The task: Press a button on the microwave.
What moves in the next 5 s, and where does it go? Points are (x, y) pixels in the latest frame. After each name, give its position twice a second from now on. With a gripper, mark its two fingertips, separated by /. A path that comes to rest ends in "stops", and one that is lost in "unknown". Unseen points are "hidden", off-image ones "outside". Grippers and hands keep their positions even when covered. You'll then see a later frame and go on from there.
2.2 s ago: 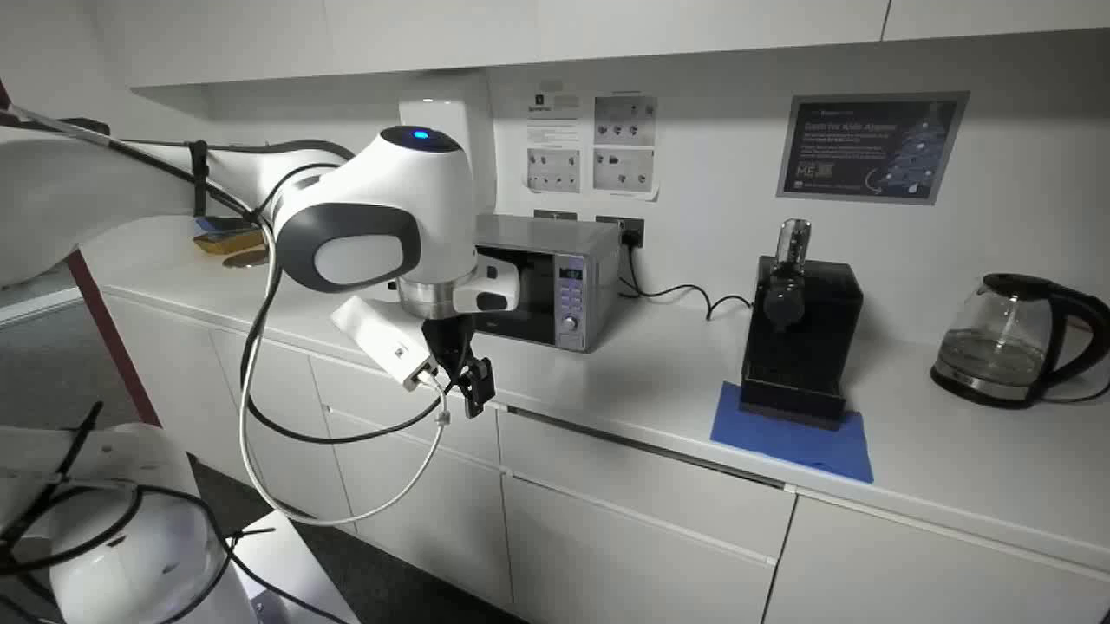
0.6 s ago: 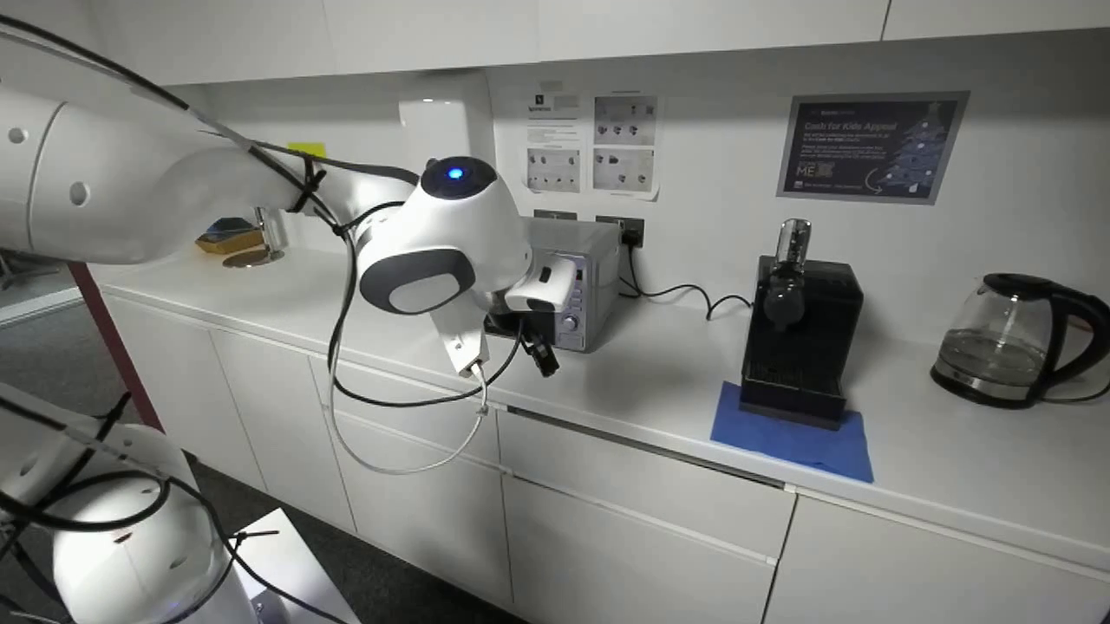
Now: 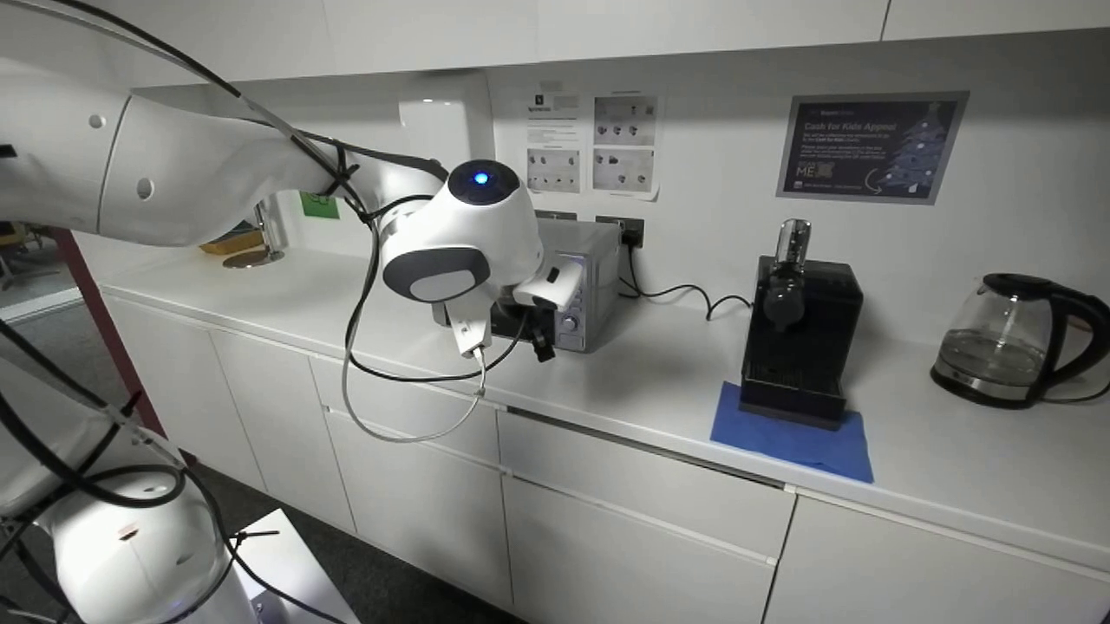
gripper: (547, 357)/(529, 316) (548, 357)/(527, 317) (527, 340)/(508, 302) (535, 317)/(521, 276) (532, 311)/(525, 268) (525, 313)/(519, 270) (529, 299)/(518, 259) (554, 281)/(543, 242) (584, 283)/(570, 245) (577, 280)/(561, 243) (521, 281)/(515, 258)

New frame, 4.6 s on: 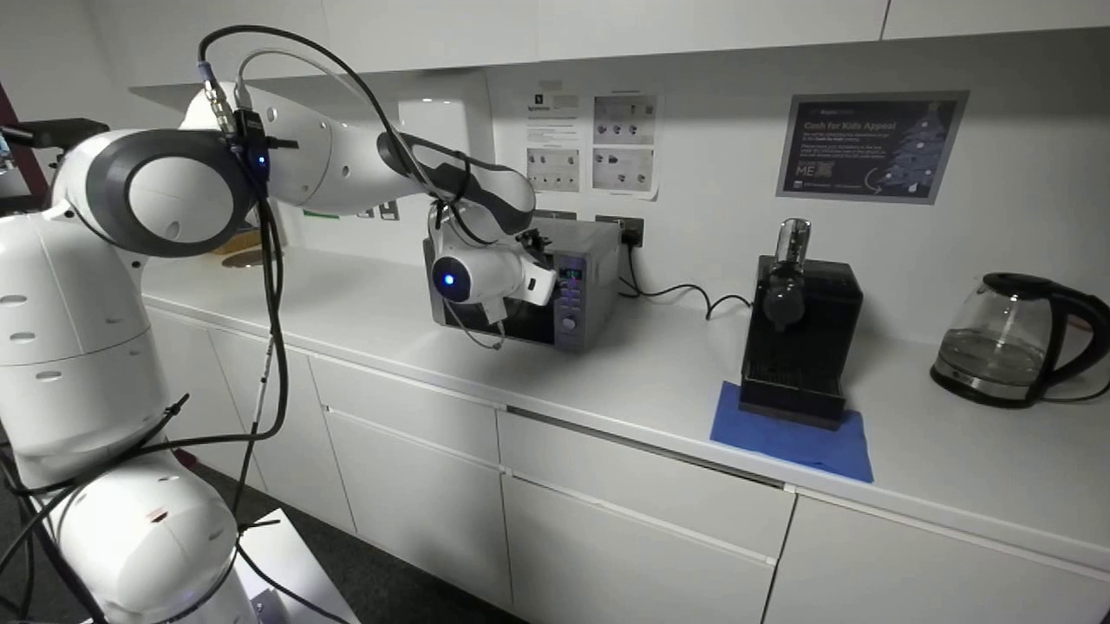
gripper: (563, 283)/(548, 247) (521, 278)/(516, 259) (535, 268)/(535, 268) (553, 273)/(553, 273) (554, 292)/(554, 292) stops

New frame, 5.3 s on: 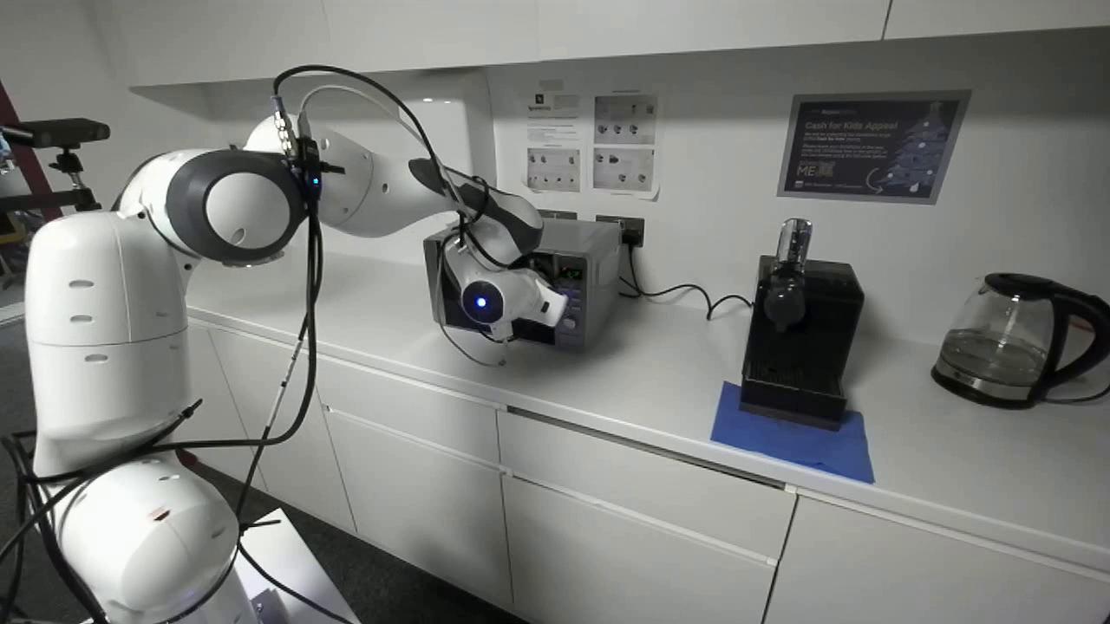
gripper: (553, 286)/(553, 286) (546, 284)/(546, 284) (543, 287)/(543, 287) (559, 291)/(559, 291) (561, 293)/(561, 293) (561, 300)/(561, 300) (561, 322)/(561, 322) (555, 324)/(555, 324) (558, 322)/(558, 322) (569, 312)/(569, 312) (570, 312)/(570, 312)

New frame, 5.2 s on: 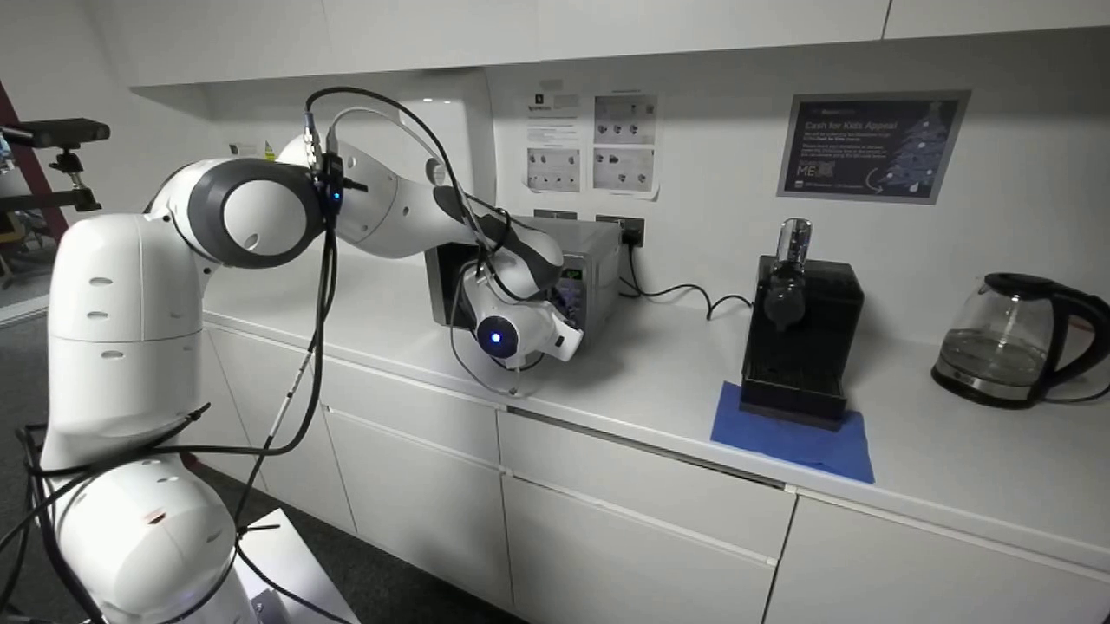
gripper: (569, 314)/(569, 314) (561, 314)/(561, 314) (559, 312)/(559, 312) (566, 309)/(566, 309) (567, 309)/(567, 309) (566, 311)/(566, 311) (562, 315)/(562, 315) (547, 297)/(547, 297) (525, 314)/(525, 314) (492, 380)/(492, 380) (456, 398)/(456, 398)

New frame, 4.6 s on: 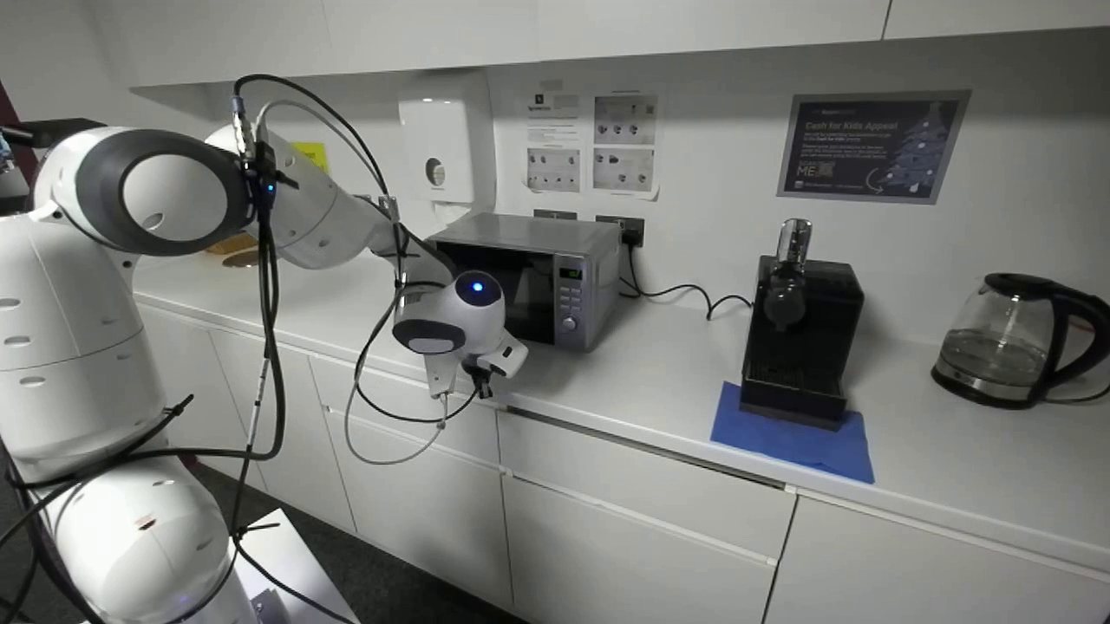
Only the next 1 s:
gripper: (482, 389)/(482, 389) (464, 395)/(464, 395) (507, 376)/(504, 370)

